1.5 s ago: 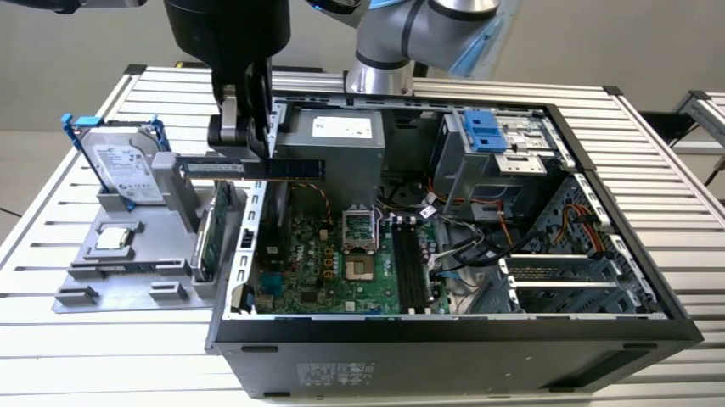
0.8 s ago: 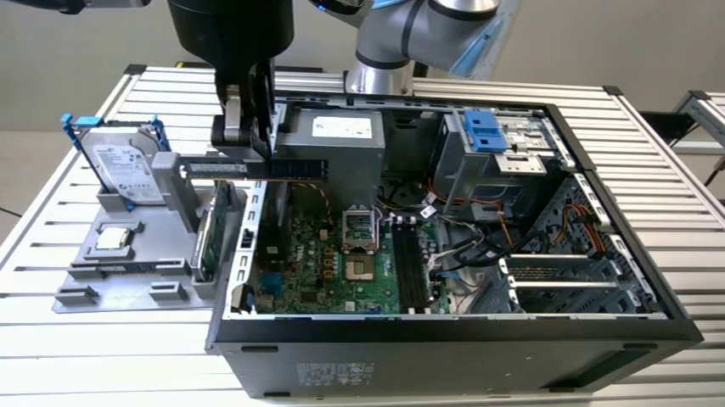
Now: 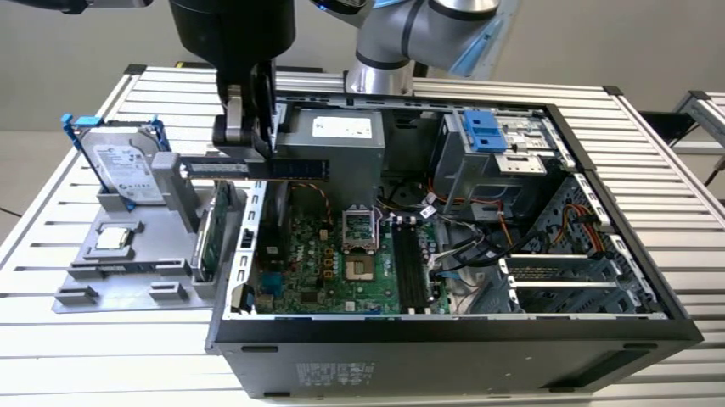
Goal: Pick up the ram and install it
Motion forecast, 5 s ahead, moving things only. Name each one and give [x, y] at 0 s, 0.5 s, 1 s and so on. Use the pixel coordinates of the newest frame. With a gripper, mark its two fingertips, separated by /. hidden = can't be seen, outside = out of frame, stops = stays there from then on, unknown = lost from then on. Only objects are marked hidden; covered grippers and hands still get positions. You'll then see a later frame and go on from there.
RAM stick: [255, 168] [259, 168] [264, 168] [268, 168] [274, 168] [281, 168] [287, 168] [294, 168] [300, 168] [307, 168] [313, 168]
gripper: [265, 168]/[265, 168] [268, 168]/[268, 168] [273, 168]/[273, 168] [277, 168]/[277, 168] [283, 168]/[283, 168] [290, 169]/[290, 169] [297, 169]/[297, 169] [303, 169]/[303, 169] [309, 169]/[309, 169] [316, 169]/[316, 169] [323, 169]/[323, 169]

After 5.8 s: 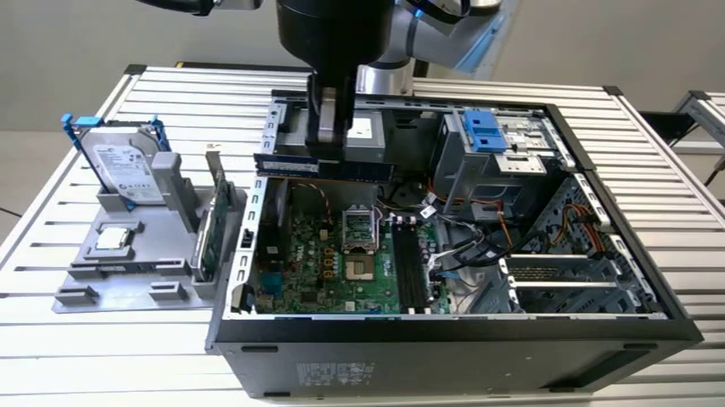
RAM stick: [324, 168] [331, 168] [338, 168] [345, 169] [354, 169] [362, 170] [369, 170] [376, 170] [382, 170] [388, 170] [395, 170]
gripper: [333, 169]/[333, 169] [341, 170]/[341, 170] [348, 170]/[348, 170] [356, 170]/[356, 170] [364, 170]/[364, 170] [371, 170]/[371, 170] [378, 170]/[378, 170] [384, 170]/[384, 170] [389, 170]/[389, 170] [395, 170]/[395, 170] [401, 171]/[401, 171]

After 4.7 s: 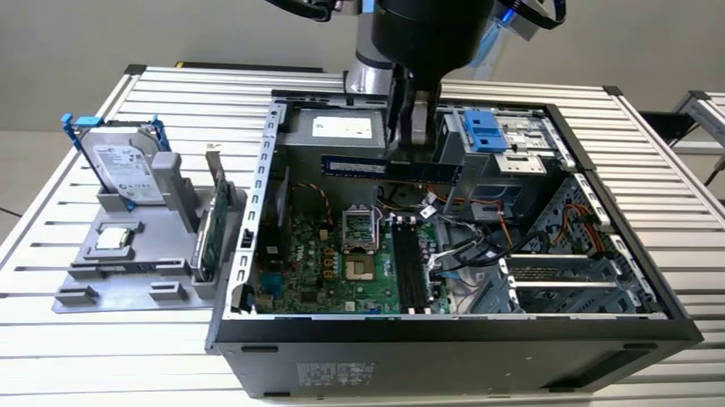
RAM stick: [391, 170] [398, 170] [405, 170] [412, 170] [418, 171] [423, 171] [428, 171] [434, 171] [441, 171] stops
gripper: [398, 170]/[398, 170] [404, 171]/[404, 171] [411, 171]/[411, 171] [419, 171]/[419, 171] [424, 171]/[424, 171] [429, 171]/[429, 171] [435, 171]/[435, 171] [440, 171]/[440, 171] [446, 171]/[446, 171] stops

